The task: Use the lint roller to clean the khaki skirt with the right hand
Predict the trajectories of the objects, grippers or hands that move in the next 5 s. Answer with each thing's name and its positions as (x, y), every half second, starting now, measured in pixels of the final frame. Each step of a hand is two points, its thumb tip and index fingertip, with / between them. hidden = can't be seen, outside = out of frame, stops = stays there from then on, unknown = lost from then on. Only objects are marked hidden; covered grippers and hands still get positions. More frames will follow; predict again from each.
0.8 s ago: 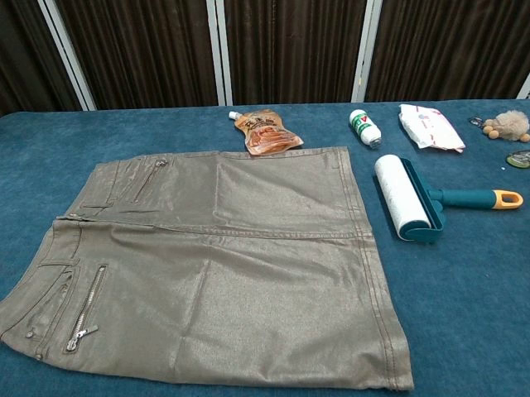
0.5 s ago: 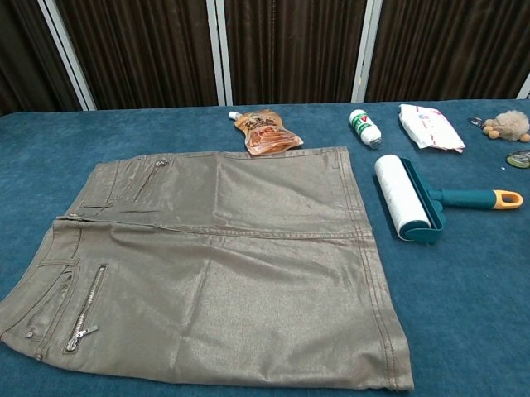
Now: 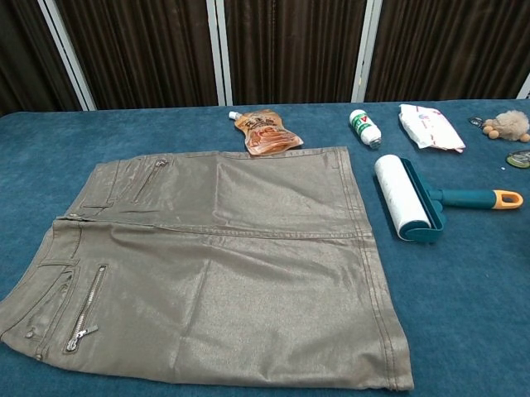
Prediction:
teal lint roller: (429, 198) (429, 198) (429, 198) (429, 198) (426, 195) (417, 176) (348, 177) (270, 236) (295, 233) (309, 229) (300, 240)
right robot hand: outside (479, 210)/(436, 157) (488, 213)/(446, 166) (480, 210)/(441, 173) (474, 200)/(447, 175) (466, 175)/(447, 159) (406, 162)/(380, 147) (324, 202)/(298, 191) (344, 206)/(320, 197) (359, 205)/(336, 196) (353, 215)/(328, 206)

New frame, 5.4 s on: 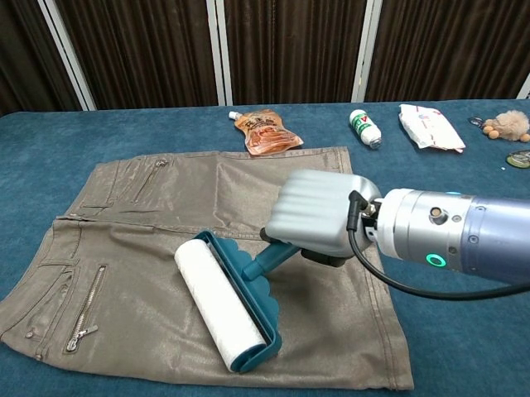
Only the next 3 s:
teal lint roller: (243, 285) (329, 230) (362, 213) (274, 272) (308, 251) (406, 214) (440, 210)
right robot hand: (302, 253)/(274, 244) (374, 198)/(351, 193) (407, 184)/(384, 178) (325, 234)/(298, 229) (354, 214)/(330, 208) (453, 191)/(429, 182) (511, 192)/(456, 146)

